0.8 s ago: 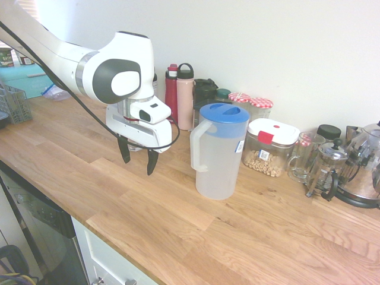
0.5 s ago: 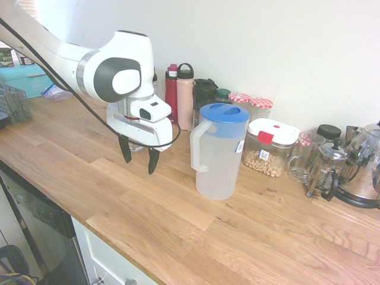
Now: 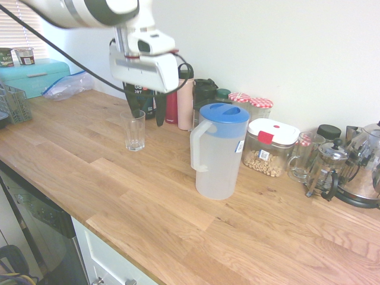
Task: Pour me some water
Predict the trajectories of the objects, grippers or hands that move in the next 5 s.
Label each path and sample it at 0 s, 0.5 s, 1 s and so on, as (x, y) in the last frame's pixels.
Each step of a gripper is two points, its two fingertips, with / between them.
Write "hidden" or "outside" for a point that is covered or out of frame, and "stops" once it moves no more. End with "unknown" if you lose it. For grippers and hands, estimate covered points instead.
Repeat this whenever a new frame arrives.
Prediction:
translucent pitcher with blue lid: (219, 151) (219, 151) (219, 151) (219, 151) (219, 150) (220, 149) (218, 135) (195, 115) (168, 118) (158, 119) (159, 118)
gripper: (162, 115)/(141, 107) (192, 107)/(172, 96) (208, 147)/(185, 133) (218, 150)/(194, 137) (212, 148)/(197, 140) (207, 145)/(201, 142) (211, 136)/(208, 135) (189, 109)/(185, 109) (157, 106)/(153, 106) (157, 89)/(154, 90) (156, 87)/(153, 89)

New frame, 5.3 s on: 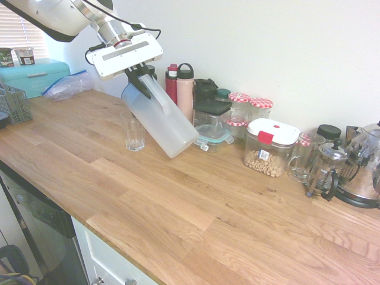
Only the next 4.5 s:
translucent pitcher with blue lid: (159, 118) (159, 120) (159, 121) (167, 107) (190, 117) (214, 127) (227, 131) (231, 142) (230, 153) (231, 158)
gripper: (154, 91)/(151, 93) (154, 94)/(151, 96) (153, 95)/(151, 96) (161, 85)/(158, 86) (191, 82)/(187, 82) (206, 117)/(203, 116) (221, 121)/(218, 120) (215, 132)/(212, 131) (214, 145)/(211, 144) (217, 150)/(214, 148)

